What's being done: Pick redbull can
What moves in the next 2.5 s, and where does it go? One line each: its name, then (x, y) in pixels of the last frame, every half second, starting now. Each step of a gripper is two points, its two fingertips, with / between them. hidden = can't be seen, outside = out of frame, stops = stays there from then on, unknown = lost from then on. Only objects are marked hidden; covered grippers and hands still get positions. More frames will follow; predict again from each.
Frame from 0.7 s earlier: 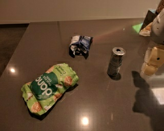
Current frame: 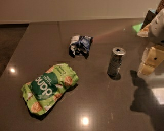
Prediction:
robot gripper: (141, 76)/(138, 34) (131, 76)/(132, 38) (122, 76)/(126, 40) (114, 74)/(120, 43) (111, 64)/(114, 50) (110, 59)/(113, 47)

